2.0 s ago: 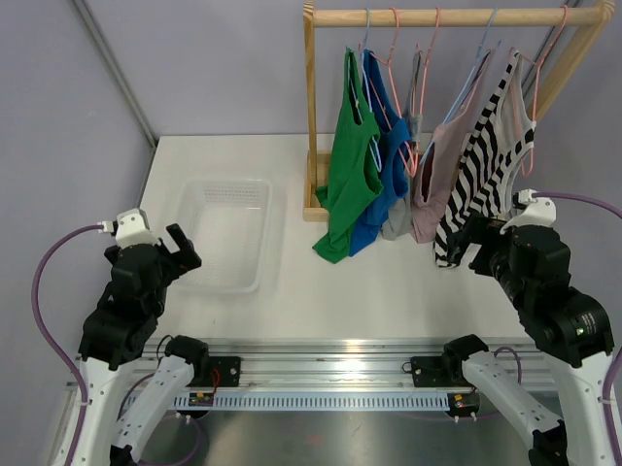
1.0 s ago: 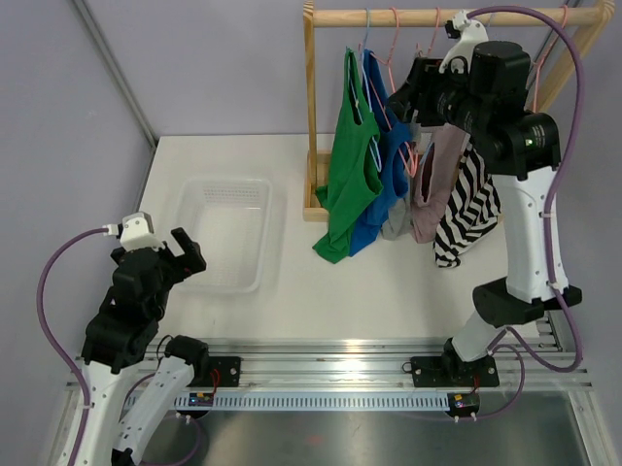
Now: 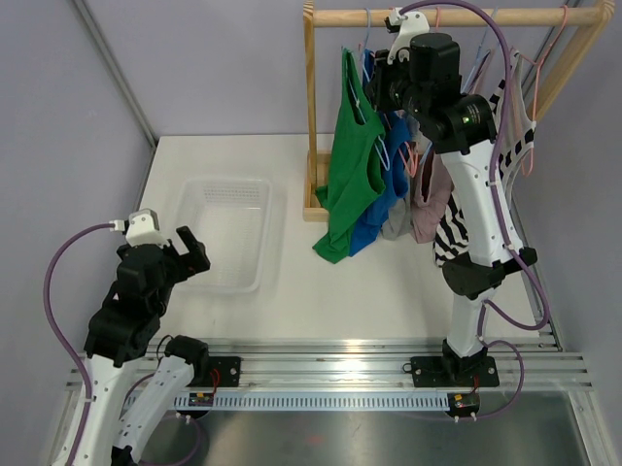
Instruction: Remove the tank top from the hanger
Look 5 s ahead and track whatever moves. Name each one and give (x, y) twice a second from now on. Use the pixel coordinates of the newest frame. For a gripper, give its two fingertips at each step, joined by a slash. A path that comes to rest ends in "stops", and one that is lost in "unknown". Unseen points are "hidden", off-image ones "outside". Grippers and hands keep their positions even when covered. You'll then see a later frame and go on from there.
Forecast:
green tank top: (352, 172) (353, 171) (354, 165) (361, 176) (366, 213) (374, 263) (372, 284) (358, 279) (360, 285) (349, 305) (336, 309)
light blue hanger: (366, 94) (366, 94) (370, 87) (380, 114) (385, 182) (390, 246) (395, 263) (390, 274) (387, 266) (377, 183) (405, 113)
robot's left gripper: (164, 256)/(202, 244) (161, 253)/(199, 241) (160, 248)/(199, 239) (190, 236)/(226, 234) (244, 199)/(274, 204) (307, 212)/(339, 230) (323, 212)/(323, 212) (280, 197)/(280, 197) (281, 214)/(281, 214) (319, 281)/(319, 281) (266, 256)/(291, 266)
robot's right gripper: (368, 89)/(375, 88) (368, 88)/(368, 88) (371, 78)/(371, 78) (384, 90)/(384, 90) (383, 187)/(383, 187) (403, 245)/(403, 245) (409, 258)/(409, 258) (402, 278)/(402, 278) (413, 284)/(413, 284) (397, 219)/(397, 219) (421, 133)/(421, 133)

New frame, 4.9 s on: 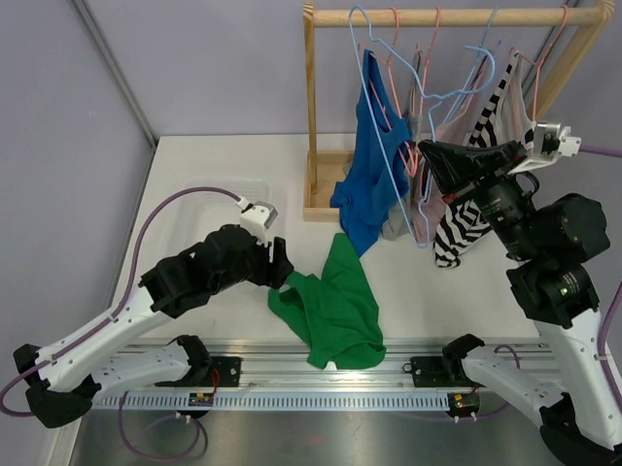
green tank top: (336, 309) (333, 310) (333, 310) (333, 310) (333, 310) (333, 310) (340, 313) (320, 288) (260, 244) (220, 220) (219, 227)
light blue hanger: (408, 112) (383, 126) (360, 86) (348, 86) (345, 92) (338, 89) (342, 92) (347, 91) stops
robot's left gripper: (270, 258)/(292, 267) (228, 250)/(264, 263) (219, 254)/(255, 265) (222, 254)/(259, 264) (266, 258)/(301, 271) (308, 284)/(337, 303) (332, 307)/(335, 310) (312, 267)/(313, 267) (226, 206)/(227, 206) (174, 183)/(175, 183) (189, 188)/(190, 187)
robot's right gripper: (422, 140)/(422, 140) (393, 127)/(393, 127) (365, 89)/(365, 89) (345, 90)/(349, 89) (358, 103)/(401, 94) (395, 225)/(425, 204) (395, 263)/(417, 235) (401, 272)/(421, 242) (415, 268)/(438, 240) (409, 264)/(434, 240) (407, 246)/(436, 228)

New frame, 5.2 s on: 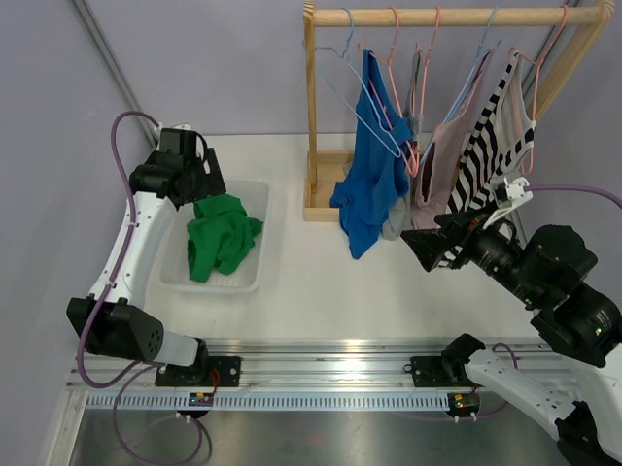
blue tank top: (373, 168) (373, 168) (373, 168) (374, 165) (374, 160) (376, 156) (382, 196) (383, 249) (375, 267) (368, 267) (358, 273)
light blue hanger: (353, 87) (351, 91) (345, 92) (344, 92) (347, 92) (350, 92) (341, 91) (334, 90) (340, 90) (346, 91) (352, 88)
pink hanger: (390, 97) (390, 97) (390, 97) (392, 94) (396, 90) (401, 87) (407, 156) (402, 245) (391, 283) stops
robot's left gripper: (185, 197)/(218, 189) (177, 215)/(215, 206) (189, 239)/(225, 234) (197, 239)/(232, 237) (201, 241)/(235, 239) (202, 241)/(236, 240) (220, 231)/(252, 234) (285, 240)/(314, 256) (316, 247)/(341, 263) (320, 248)/(321, 249) (261, 226)/(261, 226)
robot's right gripper: (403, 230)/(435, 216) (400, 160)/(438, 158) (390, 102)/(419, 99) (387, 99)/(402, 96) (390, 97)/(390, 97) (407, 79)/(407, 79) (411, 166)/(411, 166) (407, 260)/(407, 260) (397, 289)/(397, 289) (397, 291)/(397, 291) (398, 303)/(398, 303)

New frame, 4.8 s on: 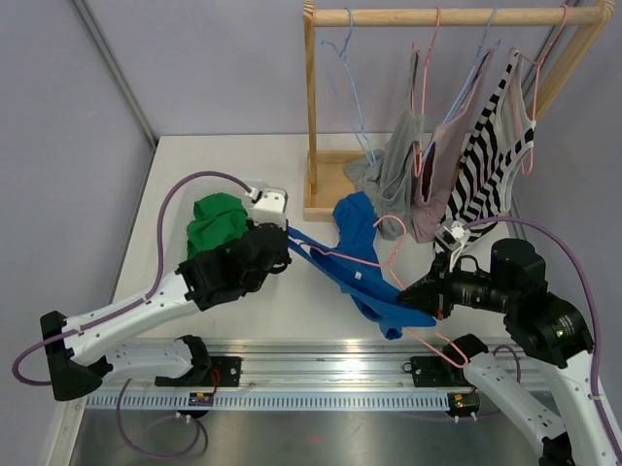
blue tank top: (363, 269) (352, 279) (348, 293) (340, 296) stops
pink hanger: (393, 287) (387, 279) (399, 196) (423, 156) (404, 137) (388, 97) (373, 85) (358, 91) (357, 92) (352, 91) (351, 90)
robot's left gripper: (284, 232)/(284, 232) (276, 235)/(277, 235) (319, 279)/(319, 279) (283, 261)/(312, 278) (256, 256)/(288, 272) (252, 257)/(284, 272) (251, 257)/(284, 272) (252, 257)/(285, 272) (265, 256)/(298, 269) (300, 264)/(332, 278) (317, 291)/(345, 307)
robot's right gripper: (397, 296)/(397, 296) (404, 299)/(404, 299) (403, 234)/(403, 234) (422, 189)/(422, 189) (404, 149)/(404, 149) (388, 103)/(388, 103) (368, 94)/(368, 94) (355, 96)/(358, 95) (365, 92)/(404, 89) (396, 181)/(432, 168) (416, 242)/(445, 221)

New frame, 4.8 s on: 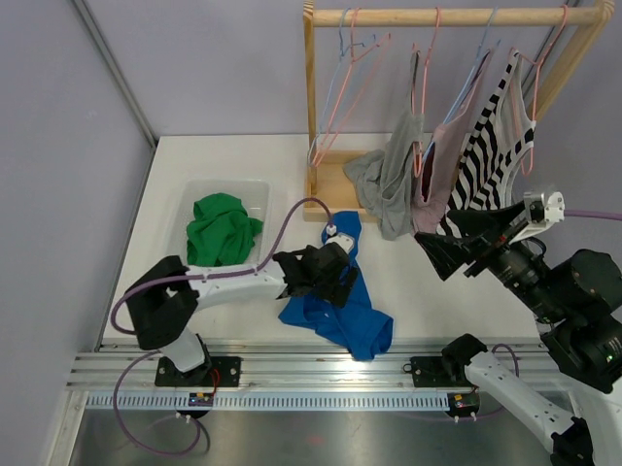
blue tank top: (339, 296) (336, 297) (301, 276) (238, 234) (222, 251) stops
gray tank top: (395, 169) (395, 169) (395, 169) (395, 169) (395, 169) (395, 169) (395, 169) (394, 168) (395, 163) (395, 176) (392, 203)
pink hanger: (422, 96) (422, 96) (422, 96) (422, 96) (422, 96) (422, 96) (422, 96) (420, 96) (420, 92) (420, 124) (412, 184)
robot's left gripper: (314, 281)/(344, 296) (341, 302)/(341, 302) (306, 259)/(307, 259) (222, 207)/(223, 207) (177, 203)/(220, 198) (196, 227)/(236, 226) (224, 240)/(258, 245) (233, 244)/(265, 250) (233, 244)/(266, 250) (235, 239)/(267, 244) (278, 226)/(310, 240)
robot's right gripper: (417, 231)/(447, 210) (418, 254)/(446, 233) (420, 256)/(447, 235) (419, 252)/(446, 230) (408, 221)/(440, 206) (417, 145)/(459, 148) (418, 97)/(449, 99) (419, 91)/(426, 91) (419, 89)/(419, 89) (429, 102)/(429, 102) (413, 230)/(413, 230)

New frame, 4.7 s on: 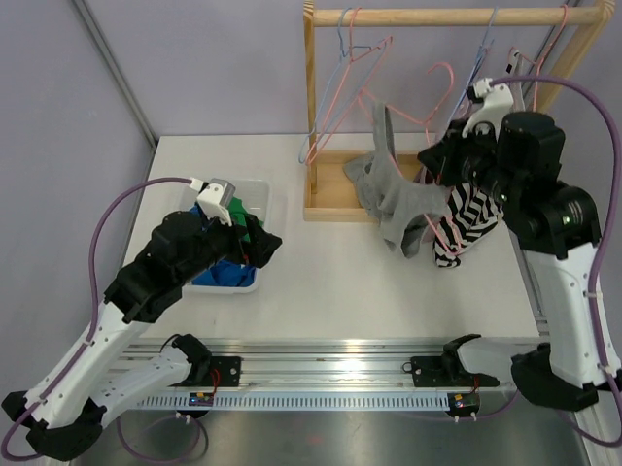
gray tank top: (395, 191) (389, 213) (384, 235) (380, 241) (377, 241) (376, 240) (371, 244) (365, 254) stops
pink hanger: (418, 155) (407, 210) (397, 264) (394, 277) (388, 259) (378, 227) (413, 169) (442, 146) (428, 136) (402, 95) (375, 90)
robot's left gripper: (249, 230)/(281, 239) (295, 225)/(328, 242) (315, 229)/(339, 242) (322, 234)/(322, 234) (256, 216)/(256, 216) (311, 253)/(311, 253) (318, 290)/(318, 290) (281, 260)/(303, 276) (253, 256)/(284, 276) stops
robot's right gripper: (423, 154)/(423, 154) (408, 267)/(408, 267) (396, 277)/(396, 277) (397, 274)/(397, 274) (398, 290)/(398, 290) (393, 264)/(393, 264) (422, 206)/(422, 206) (447, 180)/(447, 180) (437, 135)/(437, 135) (417, 83)/(417, 83) (370, 90)/(370, 90)

